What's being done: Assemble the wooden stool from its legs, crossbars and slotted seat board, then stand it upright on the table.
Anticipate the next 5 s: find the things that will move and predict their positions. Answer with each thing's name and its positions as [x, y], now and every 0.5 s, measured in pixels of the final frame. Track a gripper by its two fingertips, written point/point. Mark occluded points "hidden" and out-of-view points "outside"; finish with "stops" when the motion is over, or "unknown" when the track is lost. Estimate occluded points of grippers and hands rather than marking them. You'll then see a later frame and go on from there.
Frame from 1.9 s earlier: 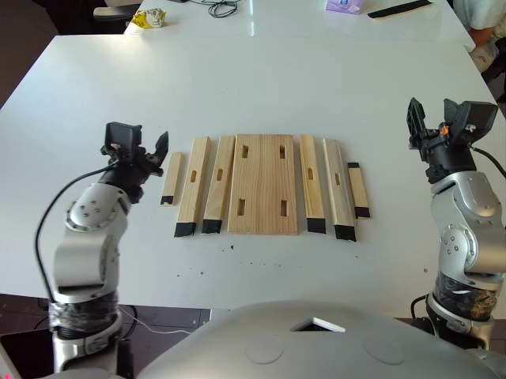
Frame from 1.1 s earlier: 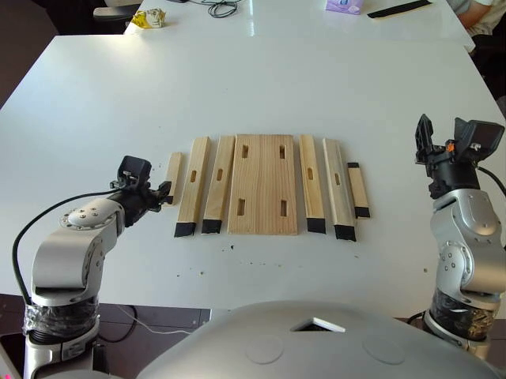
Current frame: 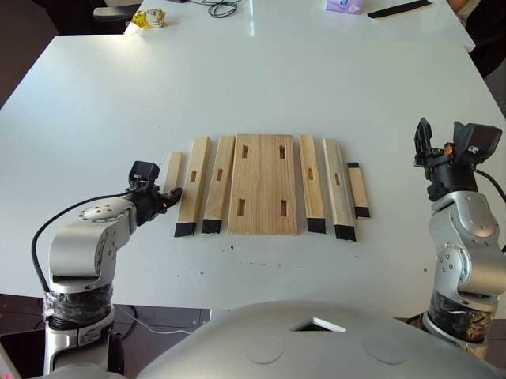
short wooden crossbar with one black end: [172, 178] [172, 178] [168, 178] [235, 138] [303, 98] [333, 87] [338, 98] [342, 109] [344, 115] [356, 114] [361, 152]
left gripper: [158, 186]/[181, 189] [161, 182]/[183, 186] [159, 184]/[172, 186] [218, 151]/[230, 159] [276, 118]/[287, 133] [302, 107]/[313, 125] [307, 114]/[318, 133] [312, 123]/[321, 143] [308, 130]/[315, 151] [280, 139]/[293, 165] [277, 144]/[291, 170]
right gripper: [423, 118]/[455, 122] [420, 118]/[452, 122] [424, 117]/[456, 122] [394, 111]/[408, 107] [364, 106]/[361, 91] [344, 109]/[338, 90] [331, 119]/[326, 98] [321, 122]/[315, 106] [324, 126]/[322, 111] [338, 125]/[342, 110] [348, 159]/[351, 145]

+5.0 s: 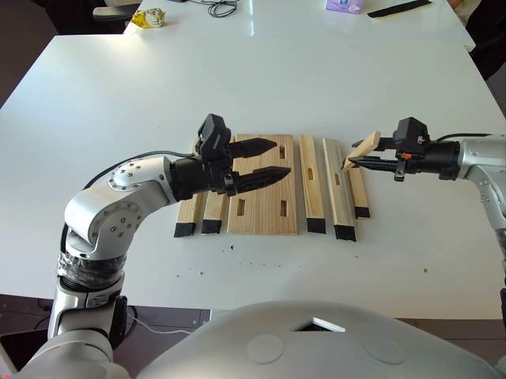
short wooden crossbar with one black end: [361, 152] [354, 166] [354, 170] [356, 177] [355, 179] [354, 180] [353, 184] [355, 178] [359, 158] [350, 163] [345, 166]
pale slotted wooden leg with black tip: [339, 189] [339, 189] [339, 189] [338, 198] [338, 200] [337, 203] [336, 207] [338, 202] [343, 181] [335, 188] [334, 190]
left gripper: [277, 144]/[291, 170] [280, 145]/[293, 171] [281, 146]/[294, 173] [283, 151]/[295, 178] [286, 153]/[297, 181] [289, 155]/[298, 184] [292, 159]/[300, 190] [296, 160]/[303, 190] [297, 148]/[307, 176] [296, 141]/[308, 167] [296, 139]/[308, 165]
right gripper: [348, 159]/[351, 145] [343, 173]/[346, 159] [342, 176]/[346, 163] [345, 184]/[348, 170] [345, 186]/[346, 172] [344, 188]/[345, 174] [343, 192]/[344, 178] [345, 187]/[346, 172] [349, 166]/[351, 153] [339, 171]/[341, 158] [328, 192]/[337, 173]

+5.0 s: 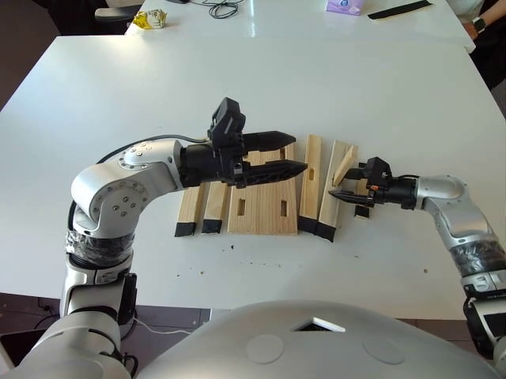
short wooden crossbar with one black end: [345, 166] [353, 172] [353, 172] [353, 172] [353, 172] [351, 175] [352, 176] [352, 176] [353, 176] [340, 174] [345, 175]
left gripper: [296, 139]/[308, 165] [287, 133]/[300, 158] [285, 131]/[299, 156] [285, 132]/[299, 156] [285, 131]/[298, 155] [285, 131]/[298, 155] [282, 132]/[295, 156] [280, 135]/[294, 157] [279, 138]/[293, 160] [277, 143]/[293, 164] [275, 144]/[291, 164]
right gripper: [328, 192]/[337, 173] [343, 171]/[352, 147] [348, 114]/[359, 81] [326, 133]/[338, 109] [332, 116]/[345, 92] [329, 117]/[345, 96] [350, 141]/[348, 109] [343, 189]/[342, 159] [328, 242]/[332, 218] [346, 249]/[351, 227] [332, 235]/[337, 211]

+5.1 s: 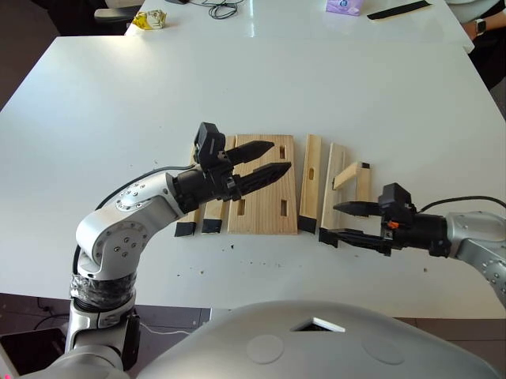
left gripper: [274, 144]/[291, 163] [276, 141]/[292, 161] [275, 141]/[292, 161] [271, 144]/[288, 163] [266, 145]/[284, 164] stops
right gripper: [327, 231]/[333, 207] [318, 236]/[325, 214] [324, 235]/[332, 213] [336, 223]/[349, 204] [340, 214]/[359, 204] [338, 212]/[357, 202] [336, 211]/[355, 201] [334, 213]/[354, 203] [334, 226]/[354, 215] [338, 227]/[362, 216] [330, 227]/[357, 216]

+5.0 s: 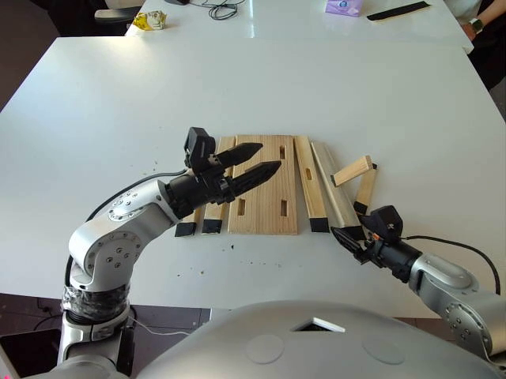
short wooden crossbar with one black end: [351, 171] [351, 171] [359, 158] [367, 146] [375, 133] [386, 95] [397, 57] [396, 39] [382, 54] [373, 67] [367, 72]
pale slotted wooden leg with black tip: [338, 192] [337, 192] [342, 178] [346, 164] [351, 150] [330, 119] [309, 88] [291, 79] [280, 102] [274, 117] [271, 124]
short wooden crossbar with two black ends: [365, 189] [366, 183] [368, 181] [370, 178] stops
left gripper: [263, 144]/[281, 162] [266, 144]/[284, 161] [250, 130]/[269, 143] [235, 116]/[255, 126] [220, 103]/[240, 108] [243, 97]/[257, 104] [265, 91]/[273, 99] [274, 89]/[286, 98] [272, 101]/[300, 110] [273, 113]/[303, 122] [274, 118]/[300, 128]
right gripper: [330, 227]/[357, 216] [326, 217]/[353, 207] [333, 203]/[359, 194] [341, 188]/[365, 181] [349, 174]/[371, 167] [347, 162]/[366, 147] [346, 150]/[360, 127] [342, 149]/[353, 119] [333, 162]/[341, 132] [329, 172]/[335, 142] [329, 180]/[334, 147]

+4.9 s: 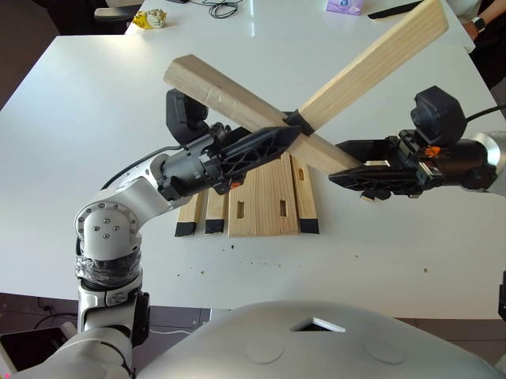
short wooden crossbar with one black end: [368, 71] [361, 78] [318, 72] [286, 120] [255, 167] [258, 176] [259, 187] [256, 192] [255, 193] [255, 201] [255, 188]
pale slotted wooden leg with black tip: [271, 124] [270, 125] [232, 103] [215, 134] [198, 166] [199, 176] [199, 190] [195, 198] [193, 197] [191, 201] [195, 188]
slotted wooden seat board: [262, 186] [262, 186] [262, 186] [262, 186] [262, 186] [262, 186] [262, 186] [265, 189] [264, 191] [262, 197] [260, 191]
left gripper: [275, 118]/[301, 129] [271, 116]/[297, 126] [232, 97]/[259, 107] [223, 128]/[241, 145] [215, 159]/[222, 183] [218, 169]/[225, 194] [220, 179]/[225, 206] [217, 187]/[221, 213] [217, 186]/[220, 212] [216, 190]/[217, 218] [217, 180]/[220, 206]
right gripper: [328, 177]/[334, 145] [331, 193]/[335, 156] [353, 208]/[354, 182] [359, 210]/[364, 186] [364, 212]/[373, 189] [364, 211]/[373, 188] [364, 210]/[372, 187] [362, 212]/[372, 189] [361, 209]/[370, 187] [358, 208]/[368, 186] [357, 207]/[367, 185]

